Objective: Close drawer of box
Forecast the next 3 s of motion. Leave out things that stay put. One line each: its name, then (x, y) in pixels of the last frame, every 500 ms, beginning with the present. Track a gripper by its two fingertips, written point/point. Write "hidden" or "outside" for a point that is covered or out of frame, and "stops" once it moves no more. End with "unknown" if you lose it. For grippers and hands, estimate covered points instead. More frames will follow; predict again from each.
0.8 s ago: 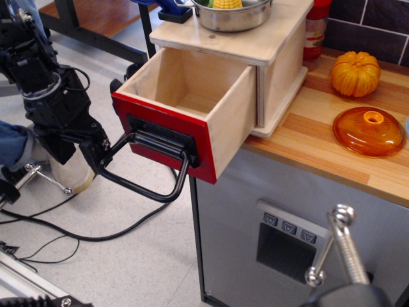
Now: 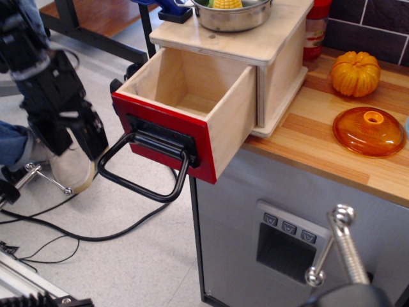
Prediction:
wooden drawer with red front: (189, 112) (189, 112) (189, 112) (189, 112) (205, 95) (224, 76) (232, 68)
black robot gripper: (59, 154)/(95, 158) (73, 156)/(113, 162) (95, 155)/(139, 163) (127, 151)/(175, 160) (144, 121)/(191, 130) (155, 88)/(200, 96) (155, 79)/(199, 84)

